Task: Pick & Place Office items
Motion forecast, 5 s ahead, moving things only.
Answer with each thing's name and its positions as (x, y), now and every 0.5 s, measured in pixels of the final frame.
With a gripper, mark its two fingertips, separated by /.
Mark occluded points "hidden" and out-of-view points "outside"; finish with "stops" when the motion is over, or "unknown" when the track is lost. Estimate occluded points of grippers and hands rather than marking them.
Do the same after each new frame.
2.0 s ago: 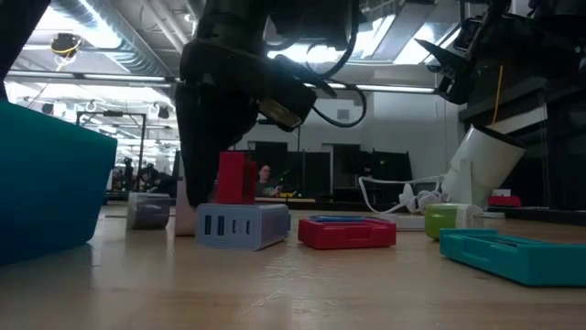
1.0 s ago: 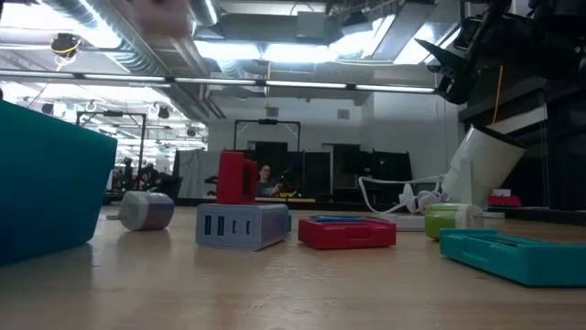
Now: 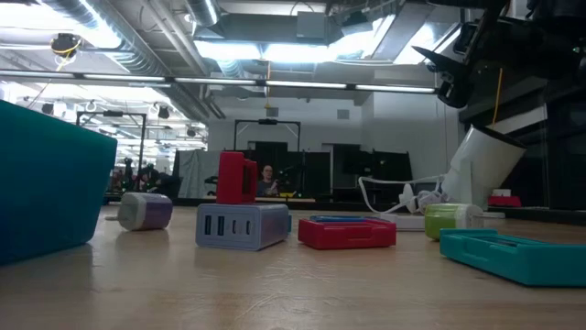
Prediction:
purple and white charger: (145, 211) (144, 211) (143, 212) (143, 212) (143, 212) (139, 181) (128, 103) (117, 25) hidden hidden hidden
robot's left gripper: outside (46, 74)/(94, 44) (163, 129)/(191, 125) (157, 172)/(182, 173) (133, 200)/(155, 209) (132, 232)/(156, 243) (135, 197)/(147, 198) (164, 66)/(178, 53) outside outside outside

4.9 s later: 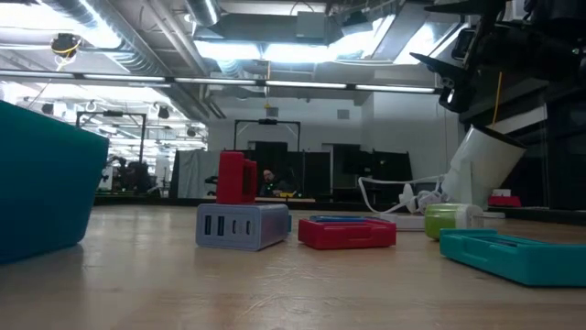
robot's left gripper: outside outside outside (168, 43)/(184, 9) (218, 76)/(233, 66) (222, 76)/(235, 65) (223, 75)/(235, 64) (314, 98)/(323, 73) (413, 155)/(407, 149) (441, 177)/(430, 179) (464, 210)/(449, 214)
robot's right gripper: (422, 20)/(408, 62) (422, 20)/(408, 62) (426, 6)/(410, 49) outside/(397, 5) (428, 42)/(438, 75) (433, 79)/(447, 108) (437, 108)/(456, 135) outside/(398, 19) outside outside outside

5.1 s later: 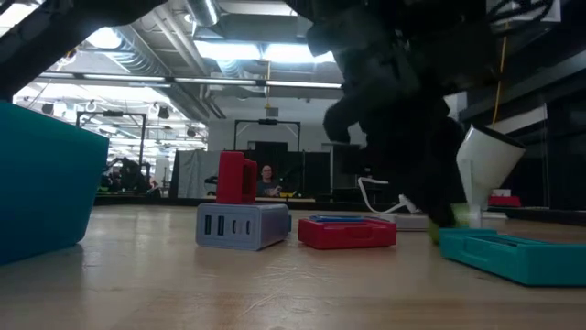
green and white charger: (454, 224) (455, 224) (443, 198) (417, 2) hidden hidden hidden hidden hidden hidden hidden
robot's left gripper: (468, 216)/(452, 221) (463, 238)/(454, 240) (446, 208)/(444, 205) outside outside outside outside outside outside (153, 127)/(204, 115) (181, 169)/(238, 157)
robot's right gripper: outside outside outside outside outside/(431, 0) outside/(411, 13) outside/(407, 5) outside/(407, 4) outside outside outside

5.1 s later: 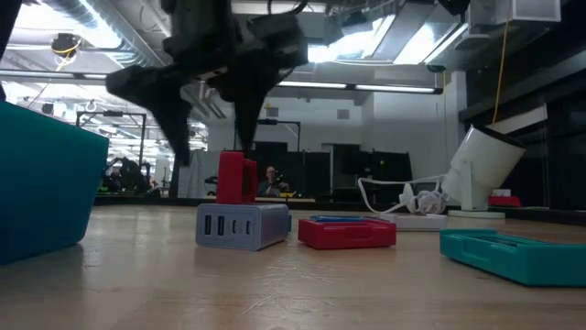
red plastic case: (236, 191) (236, 191) (236, 191) (295, 159) (454, 13) hidden hidden hidden hidden hidden hidden
robot's left gripper: (186, 166)/(244, 153) (219, 163)/(279, 146) (223, 198)/(275, 188) (301, 175)/(311, 170) (464, 14)/(468, 4) outside outside outside outside outside outside

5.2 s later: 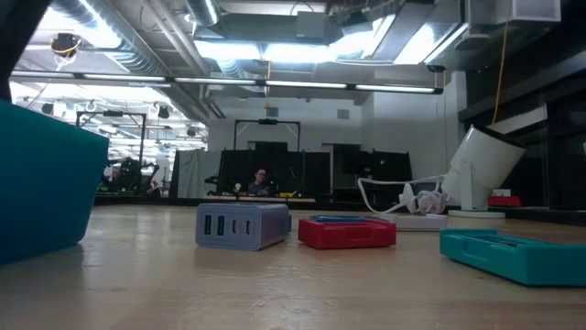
flat white power adapter: (413, 223) (413, 223) (413, 223) (413, 223) (413, 223) (413, 223) (413, 223) (413, 223) (413, 222) (412, 221) (392, 186)
robot's right gripper: outside (413, 16)/(400, 43) (426, 137)/(407, 153) (406, 107)/(391, 134) (369, 49)/(361, 85) (397, 91)/(395, 117) (412, 160)/(401, 174) (416, 220)/(395, 223) (408, 228)/(389, 229) (404, 242)/(391, 241) (385, 227)/(381, 231)

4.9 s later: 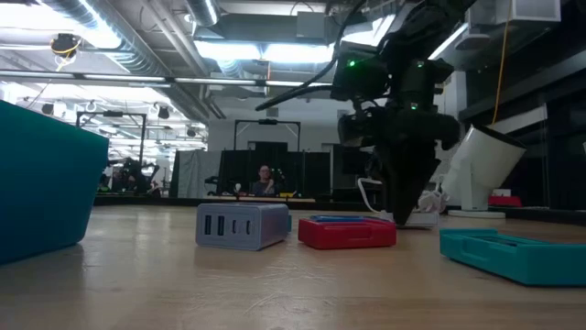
flat white power adapter: (408, 219) (329, 51) (475, 40) (584, 91) hidden hidden hidden hidden hidden hidden hidden
robot's right gripper: (395, 238)/(390, 239) (314, 52)/(309, 75) (491, 18)/(475, 53) outside outside outside (529, 16)/(503, 80) (445, 140)/(418, 168) (406, 183)/(387, 199) (393, 222)/(373, 235) (370, 228)/(358, 240)

